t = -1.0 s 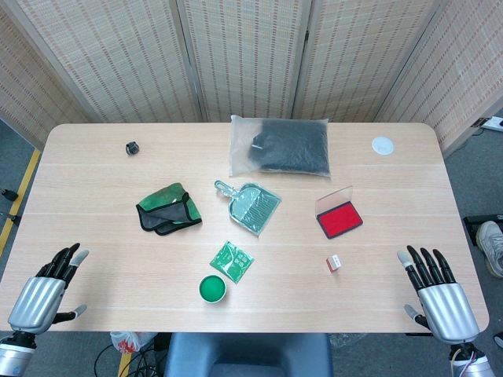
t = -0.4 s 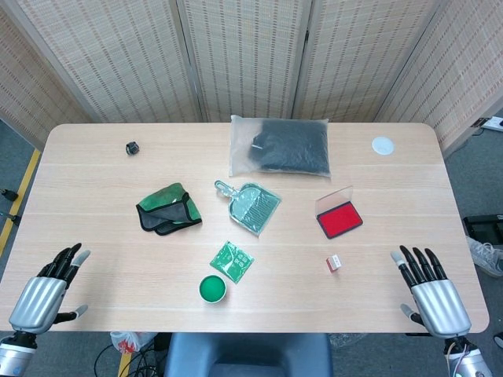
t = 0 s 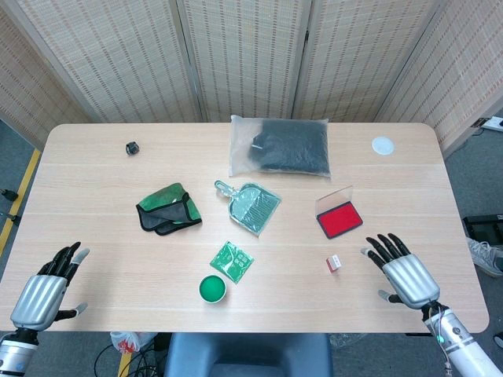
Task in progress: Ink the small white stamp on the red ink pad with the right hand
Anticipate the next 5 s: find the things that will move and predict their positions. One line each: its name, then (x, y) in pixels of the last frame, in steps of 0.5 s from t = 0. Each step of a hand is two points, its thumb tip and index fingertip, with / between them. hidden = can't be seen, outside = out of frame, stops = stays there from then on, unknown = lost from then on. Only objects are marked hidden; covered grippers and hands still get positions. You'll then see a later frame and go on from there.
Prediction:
small white stamp: (333, 263) (333, 263) (333, 263) (333, 263) (333, 263) (333, 263) (331, 256) (337, 239) (343, 228) (346, 220) (347, 220)
right robot hand: (379, 291)/(362, 251) (354, 273)/(339, 243) (347, 271)/(332, 243) (344, 272)/(330, 246) (342, 271)/(330, 248) (339, 270)/(330, 253) (337, 262)/(330, 247) (342, 246)/(337, 231) (347, 235)/(343, 221) (349, 227)/(347, 217) (349, 226)/(348, 217)

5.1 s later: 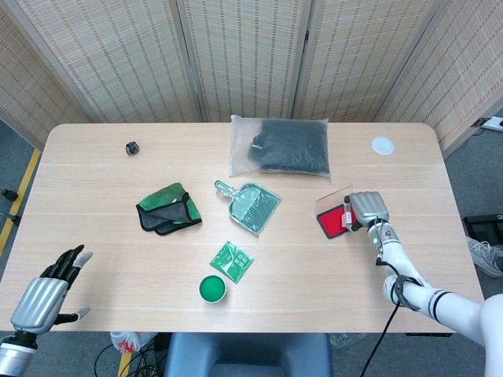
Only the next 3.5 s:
small white stamp: (347, 220) (348, 220) (347, 221) (338, 229) (332, 251) stops
right robot hand: (349, 226)/(348, 218) (350, 227)/(349, 217) (349, 228)/(348, 219) (342, 237)/(338, 222) (336, 257)/(331, 243) (336, 258)/(331, 244) (337, 260)/(331, 246) (345, 267)/(323, 224)

